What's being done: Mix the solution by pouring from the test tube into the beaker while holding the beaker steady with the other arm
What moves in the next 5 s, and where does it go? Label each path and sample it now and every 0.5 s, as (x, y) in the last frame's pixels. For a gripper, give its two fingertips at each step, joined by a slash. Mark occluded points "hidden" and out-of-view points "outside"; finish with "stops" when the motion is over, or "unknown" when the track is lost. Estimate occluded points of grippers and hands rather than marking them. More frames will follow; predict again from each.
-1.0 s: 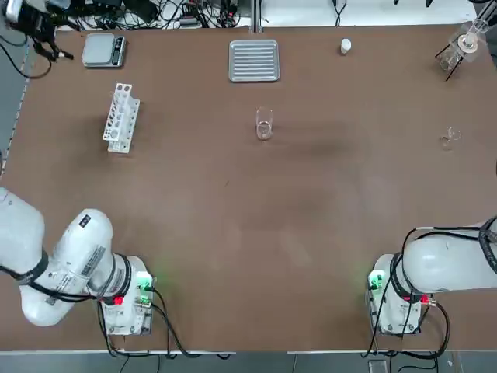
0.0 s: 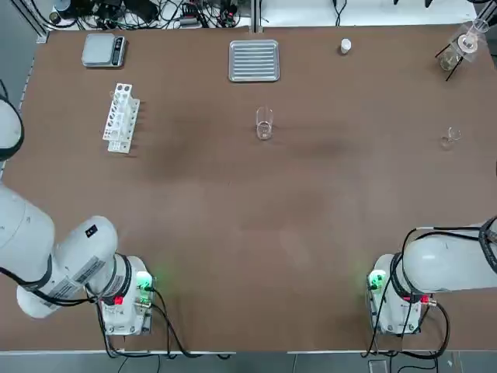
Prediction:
right gripper: (395, 4)/(426, 7) (394, 5)/(426, 8) (394, 5)/(426, 7) (394, 4)/(426, 6) (394, 4)/(425, 6) (392, 4)/(424, 6) (391, 5)/(421, 8) (389, 7)/(419, 9) stops

